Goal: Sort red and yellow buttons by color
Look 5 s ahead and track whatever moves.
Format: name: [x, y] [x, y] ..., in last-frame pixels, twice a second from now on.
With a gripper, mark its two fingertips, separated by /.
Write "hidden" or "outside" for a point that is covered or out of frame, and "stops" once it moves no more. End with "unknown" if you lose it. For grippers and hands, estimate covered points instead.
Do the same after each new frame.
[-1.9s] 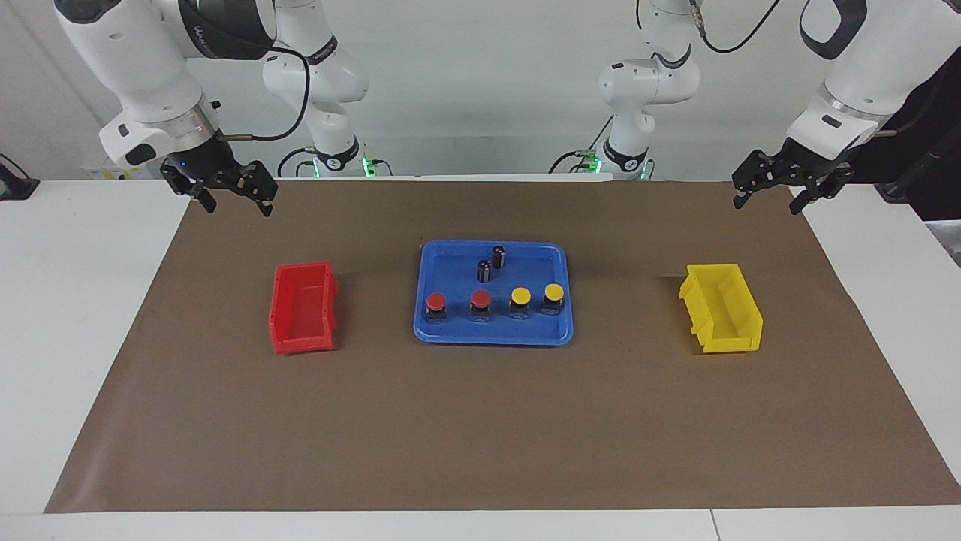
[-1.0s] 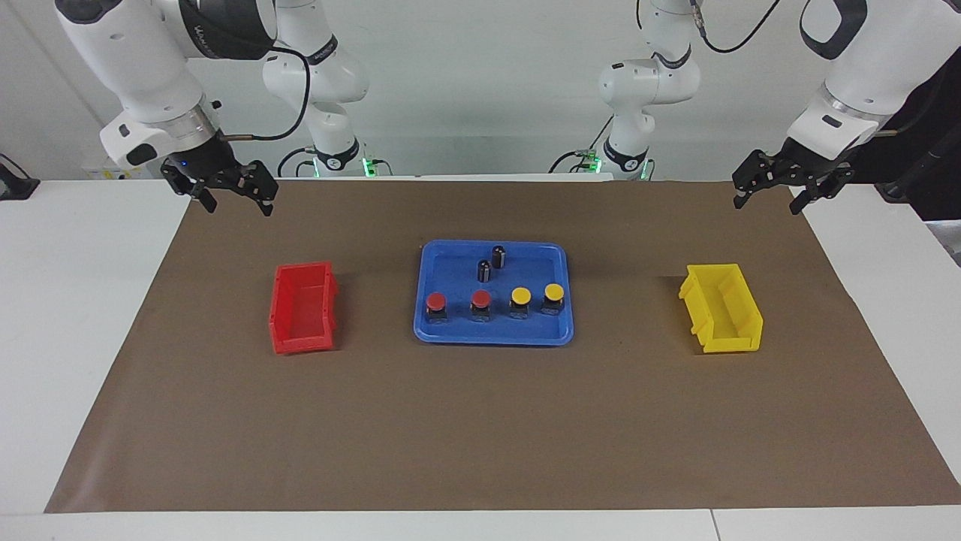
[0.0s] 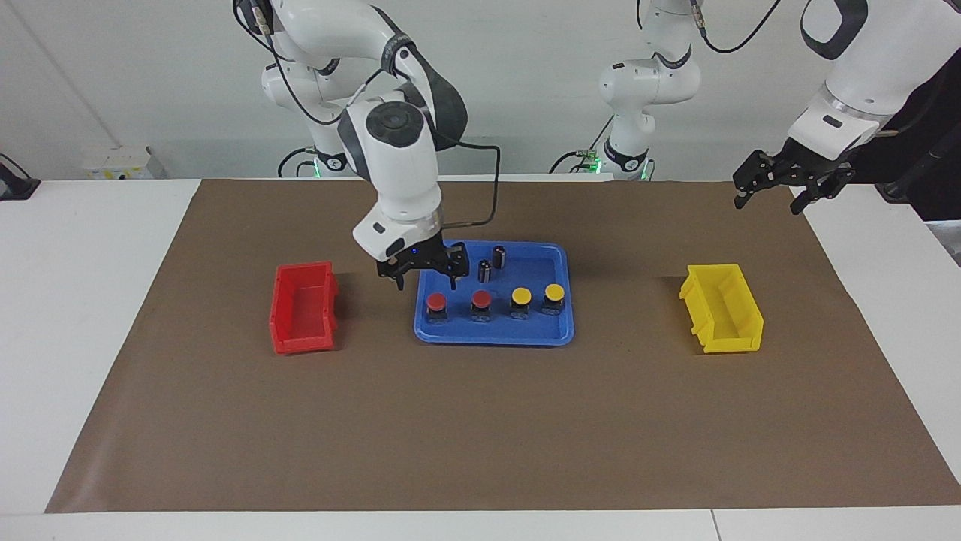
red push button: [435, 307] [435, 307] [435, 307] [415, 303] [336, 288] [299, 292] [300, 301] stops
yellow push button: [553, 299] [553, 299] [553, 299] [553, 299] [553, 299] [553, 299] [553, 299] [553, 299] [553, 299] [554, 300] [584, 269]
robot's left gripper: [741, 205]/[794, 209] [741, 205]/[794, 209] [746, 205]/[797, 209] [747, 205]/[799, 209] [750, 209]/[800, 211] [640, 247]/[686, 249] [557, 289]/[591, 289] [538, 292]/[569, 292] [538, 290]/[567, 291] [546, 295]/[564, 295] [566, 263]/[585, 263]
robot's right gripper: [402, 287]/[450, 287] [421, 305]/[464, 305] [421, 308]/[456, 308] [428, 308]/[446, 308] [348, 286]/[369, 286] [280, 292]/[300, 291] [290, 299]/[309, 298] [298, 302]/[316, 301] [282, 298]/[311, 294] [260, 282]/[300, 275] [308, 287]/[358, 280]

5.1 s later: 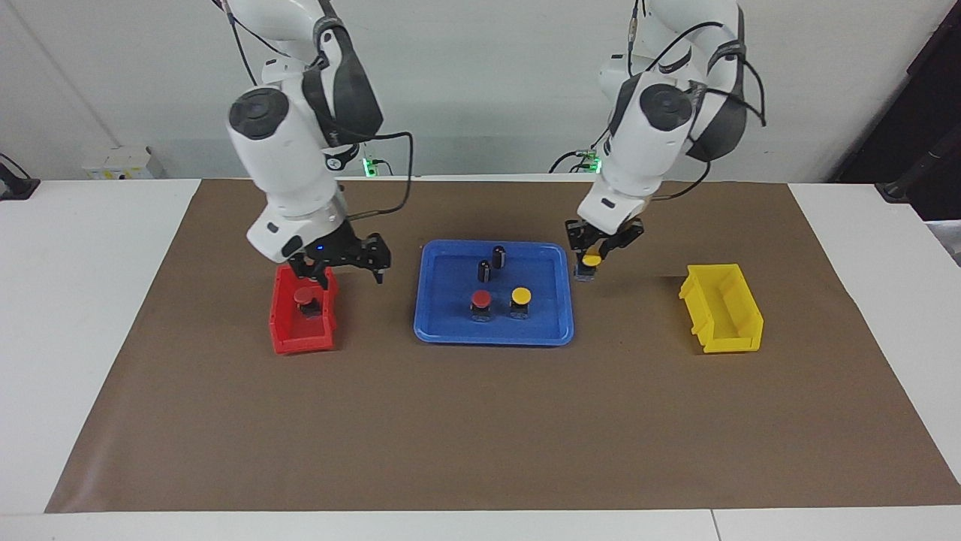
red push button: [480, 305] [480, 305] [480, 305] [480, 305] [474, 304] [382, 299] [292, 300] [297, 311] [303, 317] stops
yellow push button: [589, 264] [703, 268] [719, 277] [724, 288] [722, 296] stops
robot's left gripper: [582, 258]/[602, 257] [703, 258]/[721, 256] [718, 267]/[735, 265] [725, 279]/[741, 276] [717, 292]/[733, 289] [712, 291]/[728, 288] [712, 293]/[740, 288] [629, 288]/[668, 282] [522, 289]/[560, 278] [501, 306]/[537, 295] [514, 309]/[530, 304]
robot's right gripper: [328, 287]/[378, 281] [435, 290]/[480, 289] [466, 306]/[502, 305] [466, 307]/[496, 306] [469, 308]/[488, 307] [356, 290]/[378, 290] [267, 310]/[289, 307] [284, 312]/[304, 309] [290, 317]/[310, 315] [280, 318]/[313, 312] [239, 279]/[290, 270]

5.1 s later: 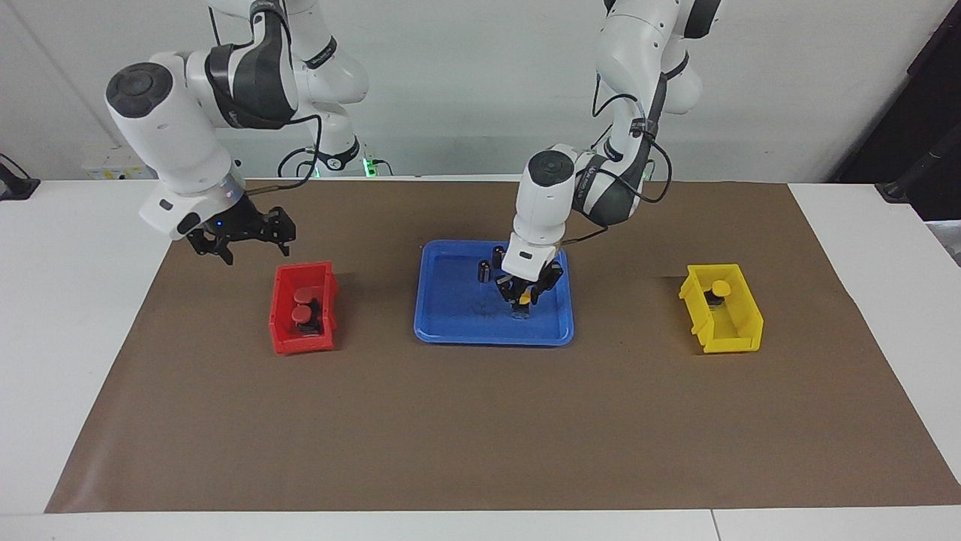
yellow push button: [522, 302] [599, 298] [711, 292] [752, 296] [742, 302] [734, 310] [730, 319] stops
robot's left gripper: [514, 308]/[530, 304] [541, 295]/[557, 289] [726, 294]/[745, 291] [751, 291]/[769, 289] [743, 303]/[760, 300] [737, 311]/[752, 306] [729, 325]/[743, 320] [728, 329]/[742, 324] [726, 331]/[747, 324] [735, 328]/[767, 319] [743, 290]/[789, 288]
robot's right gripper: [232, 261]/[284, 253] [189, 215]/[245, 211] [189, 213]/[245, 211] [189, 213]/[245, 211] [198, 214]/[254, 210] stops

